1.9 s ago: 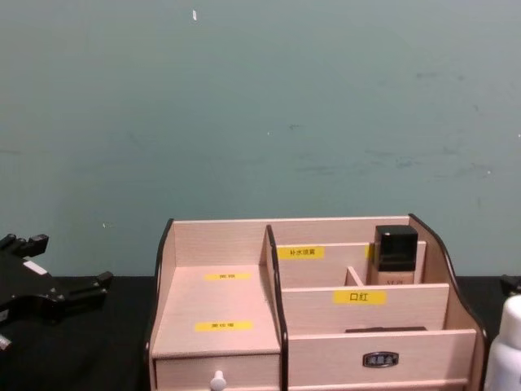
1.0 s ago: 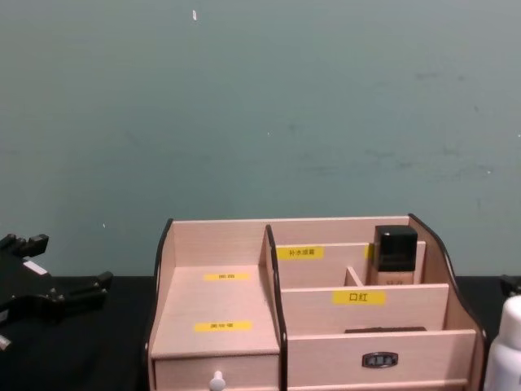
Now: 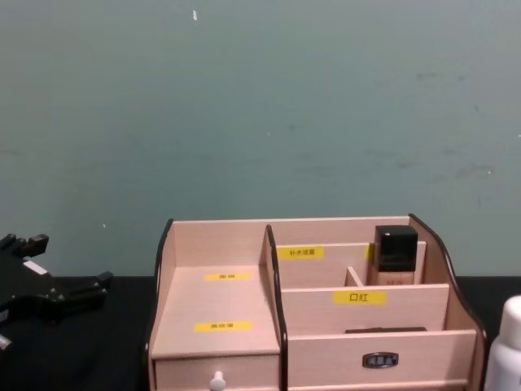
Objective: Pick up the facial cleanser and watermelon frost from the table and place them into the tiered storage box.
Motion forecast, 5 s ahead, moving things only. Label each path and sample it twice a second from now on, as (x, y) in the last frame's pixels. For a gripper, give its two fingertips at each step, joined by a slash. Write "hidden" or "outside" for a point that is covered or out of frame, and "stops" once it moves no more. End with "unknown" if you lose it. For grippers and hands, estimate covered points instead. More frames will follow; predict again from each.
white spray bottle: (510, 384) (510, 384) (510, 384) (510, 384) (510, 384) (510, 384) (510, 384) (510, 384) (510, 384) (510, 369) (510, 331)
robot's right gripper: outside outside outside outside outside (514, 386)/outside (497, 389)/outside (492, 388)/outside (499, 377)/outside (501, 375)/outside (508, 326)/outside

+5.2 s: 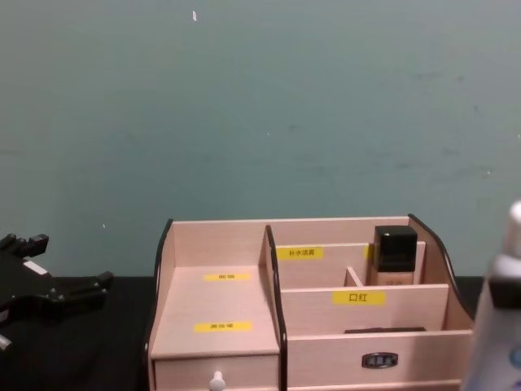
white spray bottle: (510, 316) (450, 252) (374, 212) (344, 203) (331, 201) (330, 210) (331, 237) (330, 253) (327, 261) stops
robot's right gripper: (501, 293)/outside (428, 206)/(456, 182) (350, 181)/(380, 161) (318, 182)/(349, 164) (309, 181)/(339, 164) (312, 186)/(342, 169) (315, 217)/(344, 200) (319, 241)/(346, 223) (313, 243)/(351, 217) (334, 233)/(381, 202) (412, 269)/(463, 224)

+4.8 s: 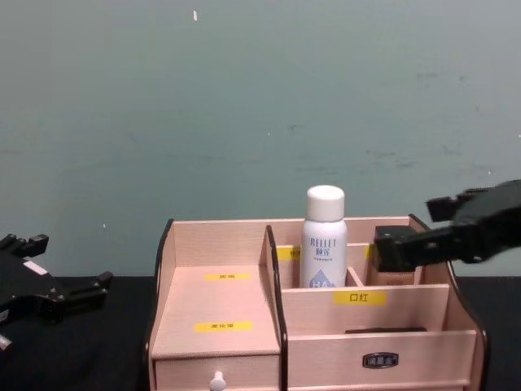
robot's right gripper: (382, 249)/(431, 211) (448, 348)/(502, 292) outside outside outside outside outside outside outside outside outside

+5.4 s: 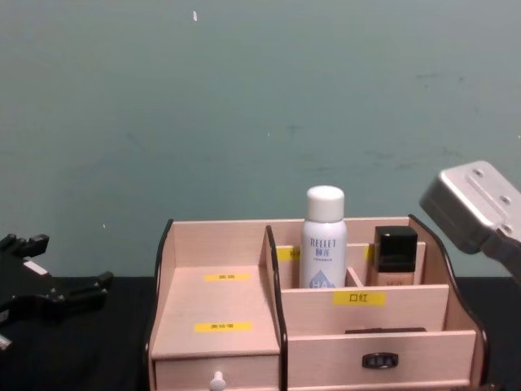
clear cream jar with blue lid: hidden hidden hidden (264, 325) (241, 309) (242, 286) (233, 287) (233, 291) stops
robot's right gripper: outside outside (296, 374)/(351, 334) (237, 315)/(293, 282) (214, 298)/(268, 270) (217, 275)/(269, 253) (208, 275)/(260, 254) (210, 277)/(262, 255) (201, 282)/(271, 252) (219, 241)/(291, 209) (288, 179)/(362, 152)

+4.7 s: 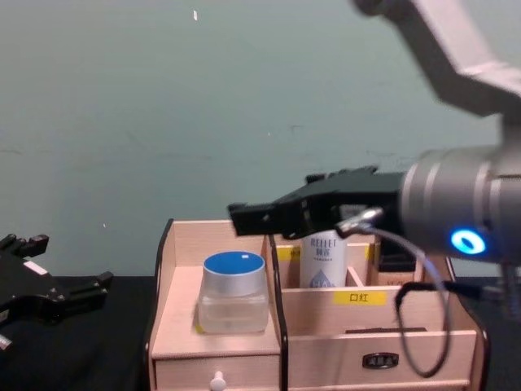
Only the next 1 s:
robot's right gripper: (239, 215)/(312, 184) (331, 162)/(405, 136) (475, 196)/outside

